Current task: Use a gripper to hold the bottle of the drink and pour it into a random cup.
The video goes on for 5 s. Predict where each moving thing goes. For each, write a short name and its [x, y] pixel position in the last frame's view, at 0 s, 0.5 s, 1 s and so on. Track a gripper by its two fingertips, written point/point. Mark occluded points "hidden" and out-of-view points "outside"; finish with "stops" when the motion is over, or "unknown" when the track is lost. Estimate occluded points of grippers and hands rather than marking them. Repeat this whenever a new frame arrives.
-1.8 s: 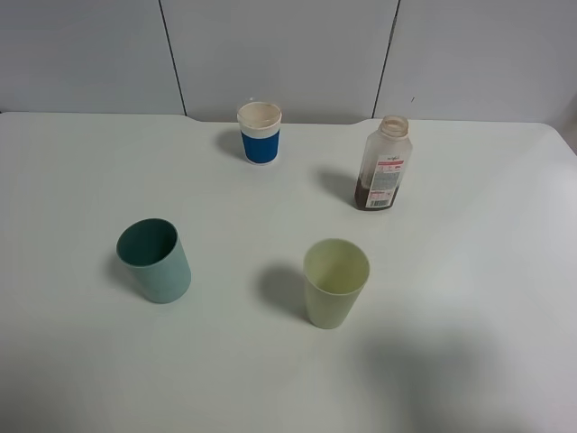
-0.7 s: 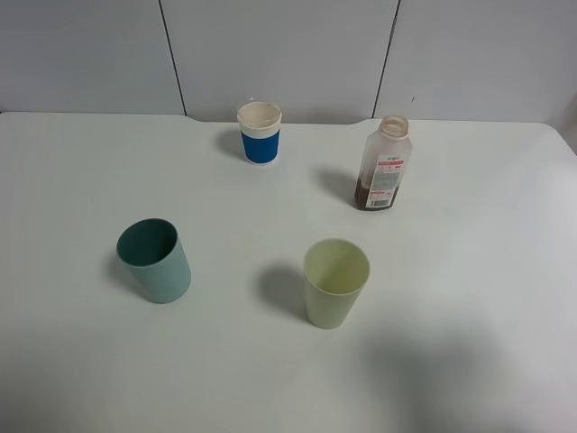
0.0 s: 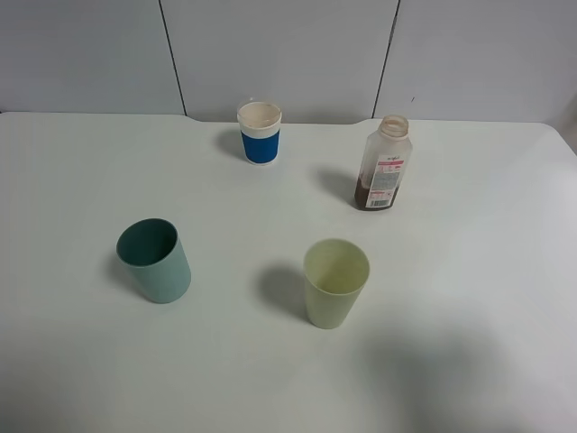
black robot gripper: outside outside outside outside outside [547, 171]/[527, 157] [557, 157]/[543, 141] [546, 151]/[536, 133] [491, 171]/[481, 157] [449, 178]/[471, 152] [432, 187]/[475, 150]

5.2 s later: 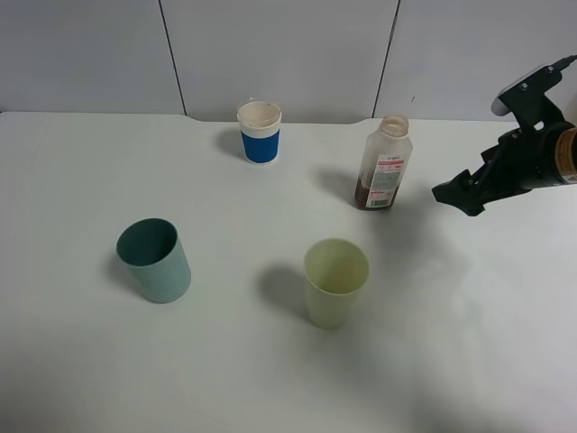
black robot gripper: [433, 191]/[476, 156] [419, 183]/[453, 151] [405, 175]/[431, 146] [392, 170]/[410, 145] [379, 178]/[397, 150] [363, 187]/[387, 150] [362, 185]/[385, 153] [364, 181]/[384, 156] [364, 180]/[383, 158] [362, 182]/[381, 158] [360, 184]/[380, 158]

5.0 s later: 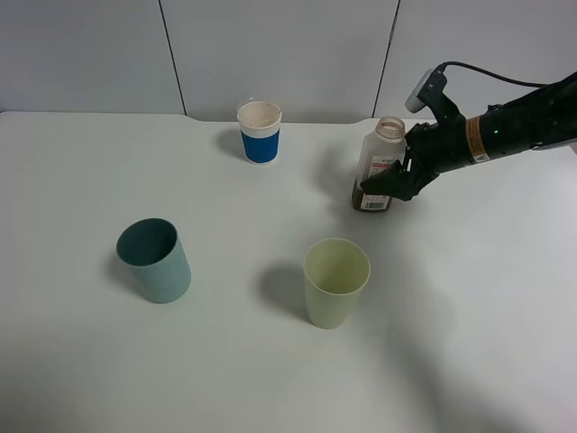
clear plastic drink bottle: [379, 166] [377, 167] [375, 169] [374, 171] [373, 172] [373, 166] [376, 119] [347, 90] [298, 99] [266, 111] [245, 126]
black robot gripper: [360, 185]/[380, 158] [357, 183]/[378, 158] [354, 181]/[376, 159] [353, 179]/[375, 160] [355, 177]/[376, 160] [357, 170]/[376, 155] [357, 126]/[379, 109] [327, 100]/[353, 83] [278, 113]/[308, 92] [247, 128]/[278, 101] [225, 143]/[255, 111]

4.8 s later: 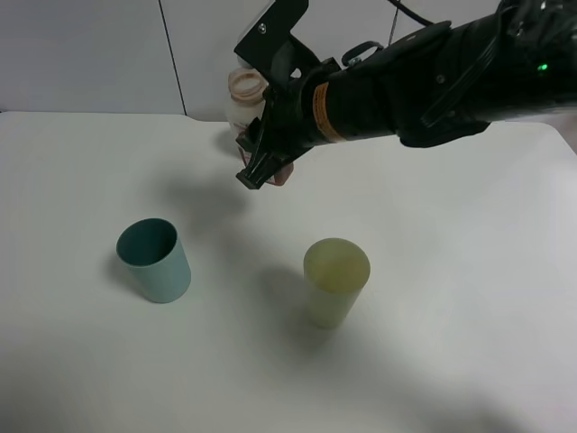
clear plastic drink bottle: [258, 126] [219, 126] hidden hidden hidden hidden [199, 145] [180, 147] [181, 143] [181, 139] [180, 137]
black robot gripper: [238, 142]/[268, 112] [199, 145]/[227, 111] [184, 167]/[206, 124] [185, 176]/[197, 125] [191, 178]/[190, 123] [195, 176]/[188, 122] [204, 170]/[193, 117] [189, 173]/[174, 118] [194, 168]/[169, 118] [196, 165]/[165, 118] [197, 162]/[162, 119]

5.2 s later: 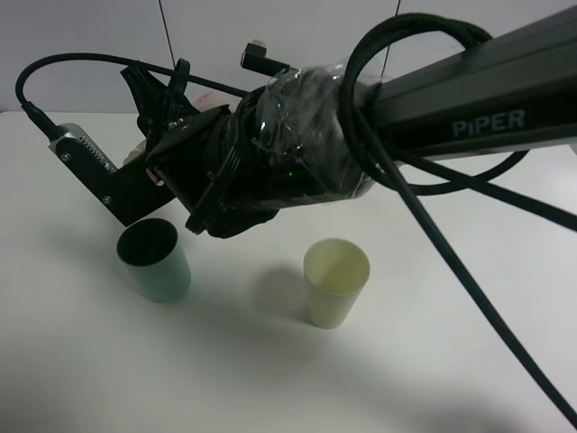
clear plastic drink bottle: [179, 136] [178, 136] [172, 137] [167, 138] [164, 137] [162, 137] [163, 136] [163, 134] [162, 133] [159, 131] [157, 125]
black robot gripper: [197, 161]/[160, 119] [196, 159]/[158, 121] [191, 159]/[151, 122] [187, 159]/[145, 122] [186, 158]/[141, 122] [185, 156]/[139, 122] [185, 156]/[140, 122] [185, 154]/[139, 121] [185, 151]/[137, 122] [184, 148]/[133, 121] [181, 143]/[131, 116]

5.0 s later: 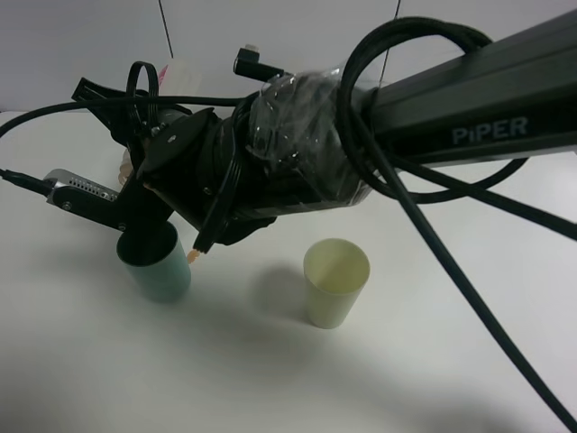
clear plastic drink bottle: [157, 125] [156, 125] [153, 126] [145, 131] [141, 130] [133, 132] [132, 134] [138, 136] hidden [285, 50] [353, 52]
black robot gripper: [181, 143]/[131, 116] [181, 142]/[130, 116] [178, 142]/[126, 117] [172, 145]/[117, 123] [170, 141]/[113, 127] [162, 141]/[104, 131] [160, 145]/[102, 131] [171, 150]/[134, 111] [204, 122]/[220, 65] [261, 65]/[295, 37] [322, 57]/[366, 56]

